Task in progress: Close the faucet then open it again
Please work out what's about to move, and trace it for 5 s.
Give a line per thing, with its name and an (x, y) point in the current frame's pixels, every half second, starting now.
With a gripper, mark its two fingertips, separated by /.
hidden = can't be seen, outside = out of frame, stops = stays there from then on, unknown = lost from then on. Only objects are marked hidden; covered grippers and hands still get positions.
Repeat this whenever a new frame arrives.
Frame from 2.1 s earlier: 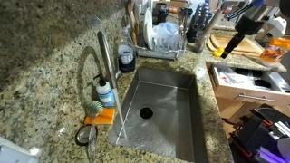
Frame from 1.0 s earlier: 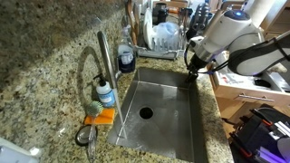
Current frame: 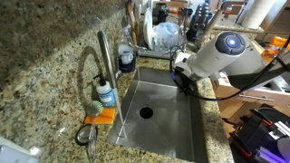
gripper: (173, 76)/(180, 91) (186, 57)/(192, 72) (170, 60)/(178, 74) (162, 56)/(171, 69) (155, 61)/(165, 71) (137, 66)/(147, 76) (126, 48)/(136, 59) (122, 45)/(132, 58) (127, 49)/(133, 63) (126, 57)/(134, 69) (121, 63)/(131, 74)

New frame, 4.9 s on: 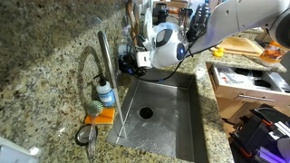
gripper: (122, 64)/(131, 74) (104, 46)/(115, 60) (110, 43)/(120, 56) (113, 43)/(122, 56) (114, 47)/(122, 59) (107, 47)/(116, 60) (108, 48)/(115, 62) (106, 41)/(112, 57) (99, 41)/(105, 60) (100, 42)/(107, 60) (105, 48)/(112, 64)

